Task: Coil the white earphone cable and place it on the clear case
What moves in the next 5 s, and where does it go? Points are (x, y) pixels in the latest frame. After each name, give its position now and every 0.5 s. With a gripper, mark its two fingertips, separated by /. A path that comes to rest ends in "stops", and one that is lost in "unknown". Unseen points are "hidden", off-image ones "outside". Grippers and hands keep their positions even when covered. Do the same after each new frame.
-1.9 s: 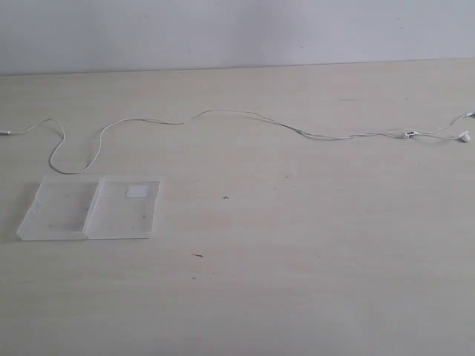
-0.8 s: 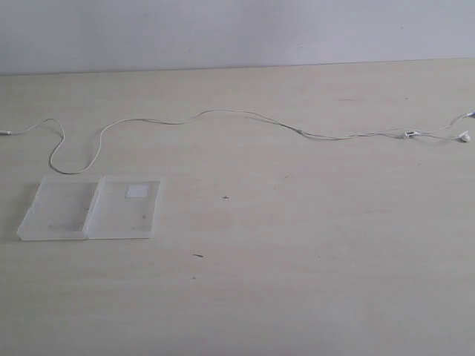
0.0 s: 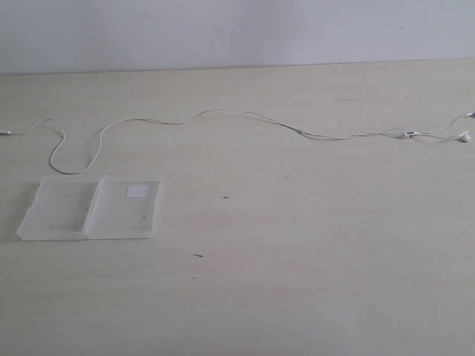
robot's left gripper: outside outside outside outside (28, 12)/(28, 12) (147, 63)/(147, 64) (184, 93)/(184, 95) (197, 88)/(201, 106) (201, 98)/(206, 123) (203, 100)/(209, 125) (203, 115)/(204, 116)

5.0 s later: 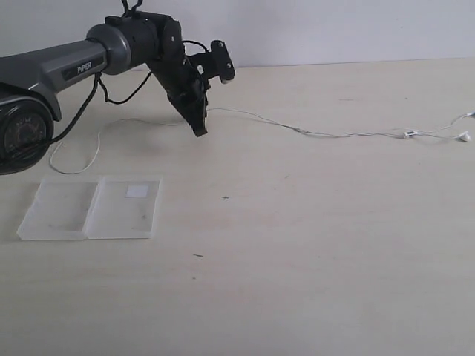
white earphone cable: (242, 128) (221, 86) (177, 79) (150, 76) (150, 77) (191, 83) (218, 96) (191, 115) (202, 108) stops
robot's left gripper: (203, 115)/(204, 116) outside outside outside outside outside outside outside outside outside outside
robot's right gripper: outside outside outside outside outside outside outside (403, 39)/(435, 19) (307, 30)/(325, 0) (249, 23)/outside (184, 12)/outside

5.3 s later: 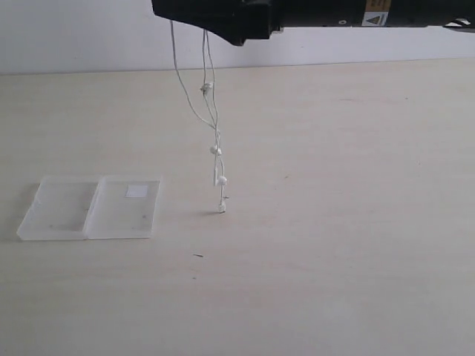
white earphone cable: (205, 102) (205, 107) (206, 110) (207, 108) (210, 103) (212, 99) (210, 99) (207, 99) (216, 98) (232, 95) (248, 92)
robot's right gripper: outside (146, 4)/outside (140, 2)/outside (131, 23)/(164, 15) (140, 30)/(173, 24) (146, 30)/(178, 25) (152, 36)/(181, 30) (166, 33)/(167, 33) (165, 34)/(175, 32) (154, 9)/(182, 5) outside

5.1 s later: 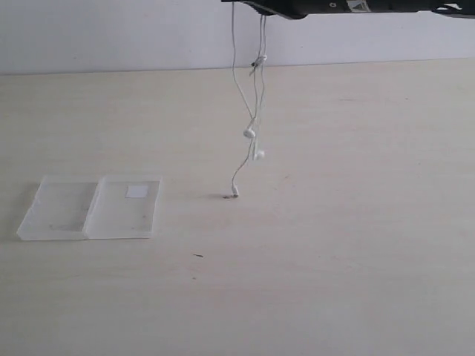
white earphone cable: (251, 92) (309, 76) (267, 86) (273, 92) (284, 96) (301, 93) (286, 83) (307, 89) (285, 86) (259, 104) (251, 98)
robot's left gripper: outside outside outside outside outside outside outside outside outside (183, 4)/(192, 22) outside
robot's right gripper: outside outside outside outside outside outside outside outside outside (250, 8)/(251, 7) (241, 16)/(242, 16)

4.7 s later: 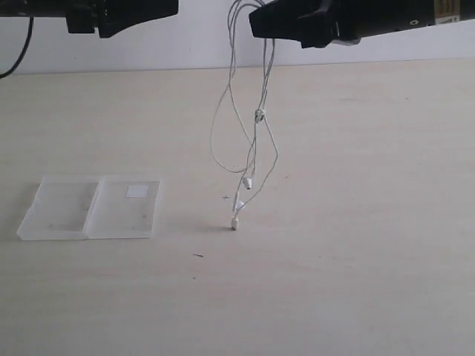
white earphone cable: (249, 111) (252, 89) (256, 89) (240, 82) (267, 83) (261, 102) (256, 122) (253, 128) (256, 113) (258, 99) (257, 92)
robot's left gripper: outside/(184, 2) outside outside/(175, 13) outside/(175, 19) outside/(175, 20) outside/(175, 21) outside/(175, 21) outside/(175, 21) outside/(175, 21) outside/(175, 11) (192, 1)/(211, 39)
robot's right gripper: (247, 23)/(248, 23) (238, 2)/(239, 2) outside outside outside (255, 26)/(255, 25) (254, 77)/(254, 77) (208, 67)/(209, 66) (216, 33)/(217, 33) (222, 16)/(223, 16) outside

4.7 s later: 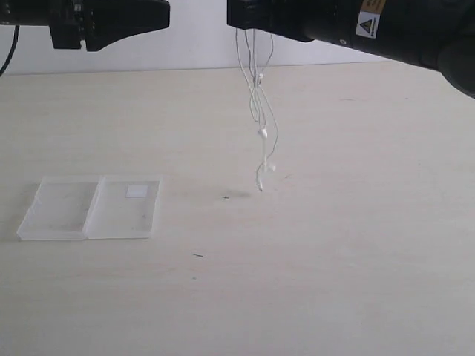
white earphone cable: (259, 93) (256, 91) (253, 89) (251, 93) (244, 94) (244, 88) (241, 88) (238, 88) (237, 90) (239, 92) (245, 94)
robot's left gripper: outside/(176, 13) (205, 21)/(224, 54) (232, 46)/(255, 80) (258, 57)/(281, 92) (260, 53)/(284, 88) (271, 54)/(295, 90) (272, 54)/(296, 91) (278, 66)/(288, 81) (277, 77)/(285, 92) stops

